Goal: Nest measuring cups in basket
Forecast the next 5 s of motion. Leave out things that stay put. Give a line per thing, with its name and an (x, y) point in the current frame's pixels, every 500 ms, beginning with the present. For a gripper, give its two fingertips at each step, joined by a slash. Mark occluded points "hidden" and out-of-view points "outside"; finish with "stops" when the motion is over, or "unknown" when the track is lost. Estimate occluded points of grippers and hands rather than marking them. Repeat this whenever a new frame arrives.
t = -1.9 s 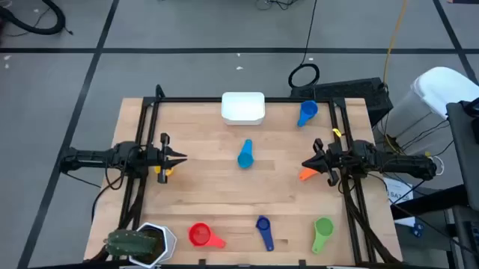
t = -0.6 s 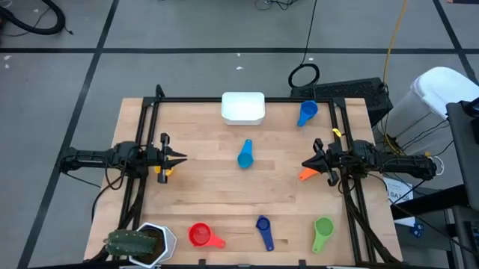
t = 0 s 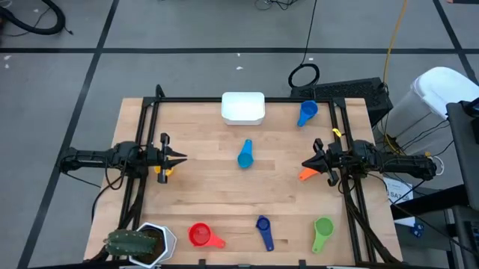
robot's left gripper: (188, 157)/(187, 160) (188, 157)/(187, 160) (187, 157)/(187, 160) (185, 155)/(185, 157) (183, 150)/(182, 153) (182, 141)/(182, 144) (186, 148)/(185, 151) (190, 148)/(190, 153) (199, 155)/(198, 169) (197, 171)/(193, 187) (182, 200)/(177, 212)
robot's right gripper: (301, 166)/(301, 166) (301, 166)/(301, 166) (304, 162)/(304, 162) (317, 140)/(317, 140) (322, 134)/(321, 132) (291, 129)/(291, 123) (260, 141)/(260, 134) (242, 173)/(240, 165) (241, 200)/(240, 193) (236, 223)/(234, 215) (217, 246)/(215, 238)

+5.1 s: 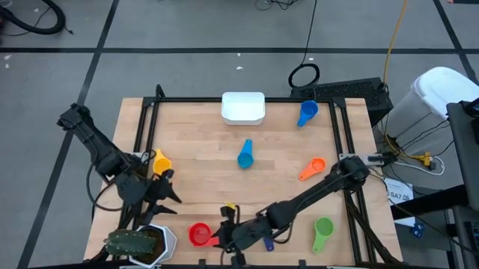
red measuring cup: (205, 235) (205, 235) (205, 235) (205, 235) (205, 235) (205, 235) (205, 235) (204, 236) (202, 237) (197, 239) (190, 242)
robot's right gripper: (213, 245)/(212, 237) (209, 234)/(209, 227) (209, 229)/(209, 223) (225, 225)/(225, 218) (211, 234)/(211, 227) (210, 249)/(210, 242) (216, 248)/(216, 242) (206, 242)/(206, 235) (207, 238)/(206, 232) (206, 235)/(206, 228) (202, 237)/(201, 231)

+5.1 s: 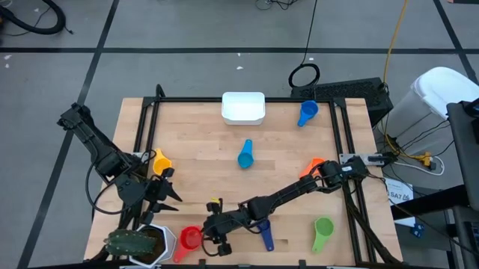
robot's right gripper: (202, 238)/(201, 231) (208, 246)/(205, 239) (210, 244)/(204, 237) (201, 241)/(195, 233) (239, 216)/(235, 209) (262, 212)/(260, 204) (271, 188)/(271, 180) (278, 160)/(281, 154) (295, 128)/(301, 124) (301, 112)/(307, 110) (297, 114)/(303, 111)

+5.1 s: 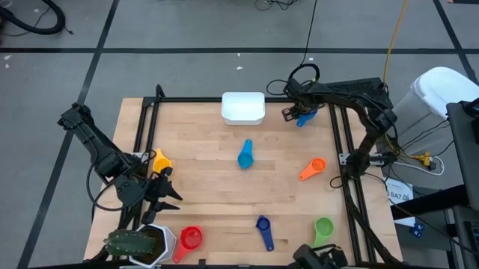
bright blue measuring cup: (308, 113) (307, 114) (296, 129) (286, 145) (275, 162) (261, 179) stops
robot's right gripper: (296, 115)/(302, 113) (295, 115)/(301, 113) (287, 126)/(292, 124) (274, 145)/(280, 141) (259, 168)/(264, 164) (248, 184)/(252, 180) (248, 200)/(251, 194) (235, 183)/(237, 176) (238, 164)/(239, 157) (256, 148)/(258, 142) (300, 152)/(305, 147)

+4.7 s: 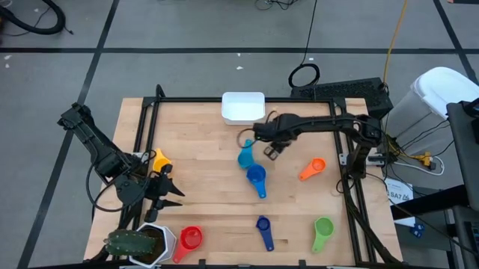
orange measuring cup: (314, 168) (314, 168) (314, 168) (314, 168) (314, 168) (316, 170) (318, 173) (317, 173) (300, 166) (268, 161) (251, 157)
robot's left gripper: (185, 197)/(182, 206) (183, 199)/(181, 208) (183, 200)/(180, 209) (183, 200)/(180, 209) (183, 200)/(180, 209) (182, 201)/(179, 210) (176, 208)/(172, 217) (176, 209)/(172, 218) (177, 208)/(173, 217) (181, 205)/(177, 214) (181, 207)/(177, 216)
robot's right gripper: (281, 146)/(286, 141) (308, 157)/(313, 151) (321, 166)/(325, 160) (312, 177)/(315, 172) (309, 170)/(315, 166) (310, 168)/(317, 166) (309, 171)/(315, 169) (315, 171)/(315, 171) (287, 166)/(287, 166) (260, 168)/(260, 167) (252, 161)/(252, 161)

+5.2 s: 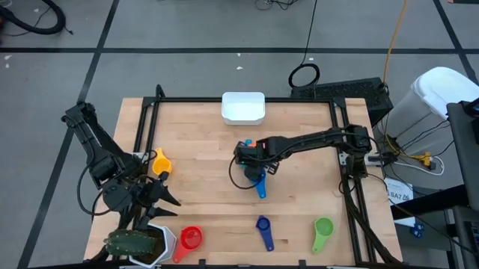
robot's right gripper: (249, 160)/(249, 160) (250, 160)/(250, 160) (250, 162)/(248, 161) (248, 163)/(242, 160) (251, 153)/(246, 147) (255, 161)/(254, 154) (253, 158)/(254, 151) (243, 167)/(243, 159) stops

